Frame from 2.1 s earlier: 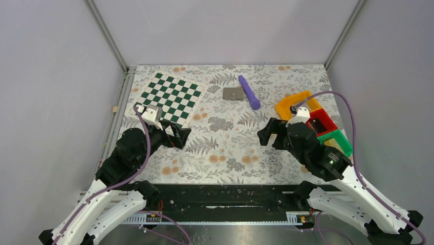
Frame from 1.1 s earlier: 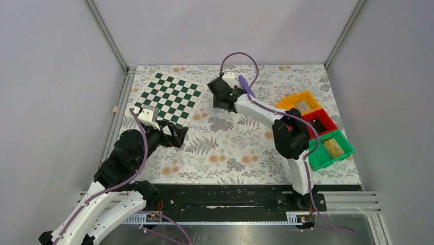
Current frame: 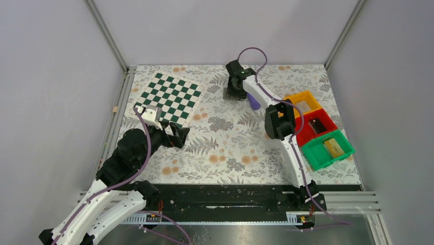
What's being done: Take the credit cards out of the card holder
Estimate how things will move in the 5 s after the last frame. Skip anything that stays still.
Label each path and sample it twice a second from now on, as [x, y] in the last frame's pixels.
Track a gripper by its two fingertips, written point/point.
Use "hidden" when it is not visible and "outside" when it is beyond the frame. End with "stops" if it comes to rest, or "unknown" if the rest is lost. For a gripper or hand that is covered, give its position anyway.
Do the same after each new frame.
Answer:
robot's left gripper: [169, 122]/[189, 127] [170, 122]/[189, 127] [170, 122]/[189, 127] [169, 122]/[188, 127] [171, 125]/[191, 125] [167, 121]/[186, 120] [162, 122]/[181, 121] [161, 125]/[180, 123] [158, 132]/[175, 126] [170, 133]/[185, 129] [189, 138]/[202, 134]
robot's right gripper: [230, 98]/[239, 100] [230, 100]/[237, 102] [232, 99]/[232, 99] [230, 109]/[230, 109] [236, 88]/[236, 88] [239, 82]/[239, 82] [239, 82]/[239, 82] [237, 89]/[237, 89] [222, 114]/[222, 114] [226, 123]/[228, 121] [233, 127]/[244, 128]

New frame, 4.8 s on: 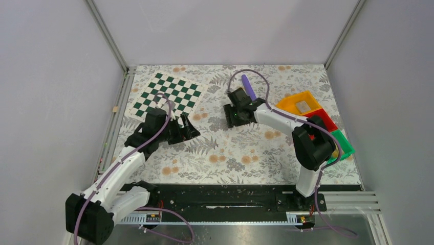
grey card holder: hidden hidden [230, 113] [225, 138] [222, 153] [221, 159] stops
robot's left gripper: [185, 137]/[199, 133] [190, 140]/[204, 136] [195, 139]/[209, 134] [191, 138]/[205, 134] [189, 154]/[203, 149] [197, 159]/[211, 156] [204, 159]/[216, 154] [201, 158]/[211, 152] [197, 159]/[207, 152] [198, 160]/[208, 153] [203, 161]/[212, 156]
robot's right gripper: [229, 126]/[238, 124] [234, 122]/[243, 124] [236, 120]/[238, 120] [234, 136]/[234, 136] [229, 162]/[229, 162] [235, 159]/[240, 159] [227, 153]/[233, 152] [225, 158]/[232, 156] [220, 157]/[227, 154] [224, 154]/[224, 154] [226, 155]/[226, 155]

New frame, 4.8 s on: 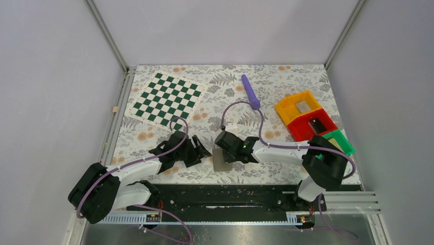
robot's left gripper: [201, 161]/[211, 154] [203, 161]/[215, 156] [207, 160]/[222, 156] [209, 159]/[224, 156] [211, 156]/[225, 154] [206, 156]/[219, 154] [193, 157]/[207, 154] [199, 149]/[212, 147] [212, 149]/[224, 147] [209, 154]/[217, 153] [205, 160]/[212, 159]
robot's right gripper: [227, 157]/[227, 157] [230, 153]/[230, 153] [228, 150]/[228, 150] [228, 151]/[228, 151] [229, 151]/[229, 151] [231, 152]/[231, 152] [238, 151]/[238, 151] [237, 151]/[237, 151] [234, 150]/[234, 150] [233, 149]/[233, 149] [243, 155]/[243, 155]

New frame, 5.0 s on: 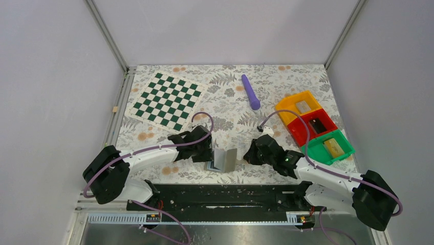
black credit card: hidden hidden [218, 162] [219, 162] [219, 162] [221, 161] [223, 161] [226, 162] stops
robot's left gripper: [206, 160]/[213, 159] [221, 157]/[227, 157] [228, 163]/[234, 162] [228, 161]/[234, 160] [230, 153]/[237, 152] [235, 154]/[242, 153] [231, 151]/[238, 150] [218, 155]/[223, 154] [218, 160]/[221, 160] stops
robot's right gripper: [244, 157]/[244, 157] [243, 154]/[248, 154] [238, 153]/[241, 153] [231, 159]/[232, 159] [232, 156]/[234, 156] [229, 162]/[230, 161] [232, 165]/[233, 165] [232, 164]/[235, 164] [231, 163]/[235, 163] [233, 159]/[237, 159] [232, 158]/[234, 159]

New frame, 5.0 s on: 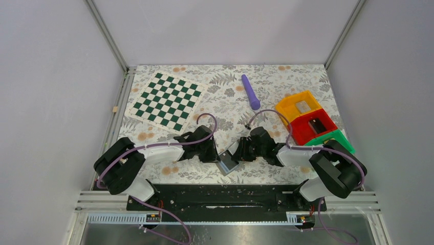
black credit card: [229, 160] [228, 159] [231, 158] [233, 157] [233, 156] [233, 155] [231, 153] [230, 147] [230, 141] [231, 132] [235, 130]
robot's left gripper: [218, 161]/[220, 160] [214, 158]/[216, 157] [214, 157]/[216, 157] [211, 157]/[214, 156] [215, 149]/[220, 148] [218, 154]/[225, 152] [224, 153]/[230, 151] [227, 151]/[228, 150] [227, 144]/[227, 144] [225, 128]/[225, 127] [232, 129]/[232, 129]
robot's right gripper: [231, 158]/[234, 159] [229, 160]/[229, 160] [235, 157]/[235, 157] [238, 157]/[238, 157] [239, 157]/[239, 157] [239, 154]/[239, 154] [235, 152]/[235, 152] [236, 153]/[236, 153] [234, 149]/[238, 151] [236, 137]/[238, 138] [238, 135]/[238, 135]

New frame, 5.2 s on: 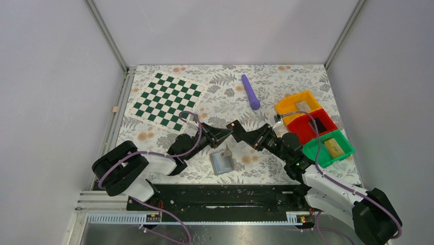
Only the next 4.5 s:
black credit card: [237, 131] [234, 130] [234, 130] [235, 131] [262, 115] [301, 113] [316, 124] stops
robot's left gripper: [232, 129]/[232, 129] [230, 129]/[230, 129] [229, 129]/[229, 128] [229, 130]/[229, 129] [229, 138]/[230, 130] [216, 134]/[225, 130] [200, 143]/[216, 148] [196, 145]/[212, 152] [195, 145]/[211, 152] [191, 142]/[208, 148]
robot's right gripper: [239, 134]/[239, 135] [240, 133]/[241, 134] [240, 135]/[240, 136] [240, 135]/[240, 135] [265, 110]/[265, 110] [307, 114]/[307, 114] [321, 128]/[321, 128] [325, 125]/[325, 125] [324, 120]/[324, 120] [324, 118]/[324, 118]

